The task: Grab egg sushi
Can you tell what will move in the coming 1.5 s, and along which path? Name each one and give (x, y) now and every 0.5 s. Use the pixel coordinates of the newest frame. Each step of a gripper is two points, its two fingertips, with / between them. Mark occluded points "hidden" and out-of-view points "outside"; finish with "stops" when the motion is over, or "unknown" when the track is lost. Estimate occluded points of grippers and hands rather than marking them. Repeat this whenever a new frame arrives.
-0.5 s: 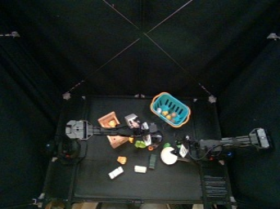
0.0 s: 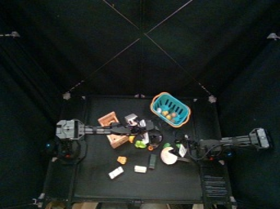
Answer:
robot's left gripper: (157, 129)/(158, 138) (147, 134)/(147, 144) (136, 144)/(135, 154) (129, 149)/(127, 159)
robot's right gripper: (168, 152)/(171, 144) (159, 154)/(160, 145) (148, 171)/(148, 161) (139, 176)/(139, 166)

